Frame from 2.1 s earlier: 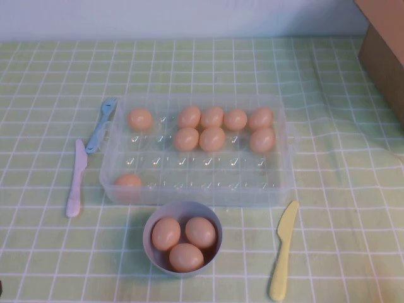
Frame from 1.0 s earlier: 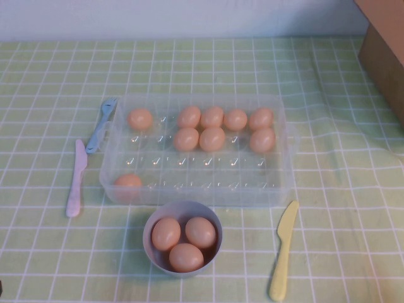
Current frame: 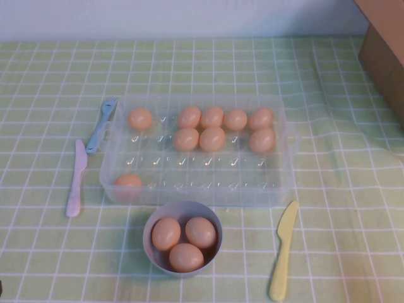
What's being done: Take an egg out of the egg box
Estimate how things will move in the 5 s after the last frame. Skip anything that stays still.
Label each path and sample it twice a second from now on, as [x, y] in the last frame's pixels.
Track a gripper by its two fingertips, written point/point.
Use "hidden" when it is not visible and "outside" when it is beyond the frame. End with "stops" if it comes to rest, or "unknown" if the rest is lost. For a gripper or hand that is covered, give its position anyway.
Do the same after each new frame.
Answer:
robot's right gripper: outside outside outside [331, 190]/[331, 190] [266, 154]/[266, 154] [245, 148]/[265, 133] [247, 144]/[268, 126] [250, 138]/[272, 120] [250, 148]/[271, 130] [250, 152]/[270, 134] [250, 150]/[268, 136]

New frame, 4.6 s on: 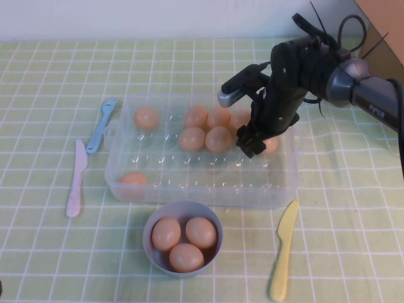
brown egg: [266, 143] [256, 143] [246, 142] [235, 147] [217, 172] [199, 198] [188, 212] stops
robot's right gripper: [250, 152]/[270, 135] [250, 150]/[267, 137] [255, 149]/[270, 137] [203, 167]/[221, 154] [169, 218]/[186, 201] [172, 231]/[192, 209] [181, 212]/[204, 188] [272, 244]/[273, 243] [342, 291]/[342, 291] [344, 269]/[344, 269] outside

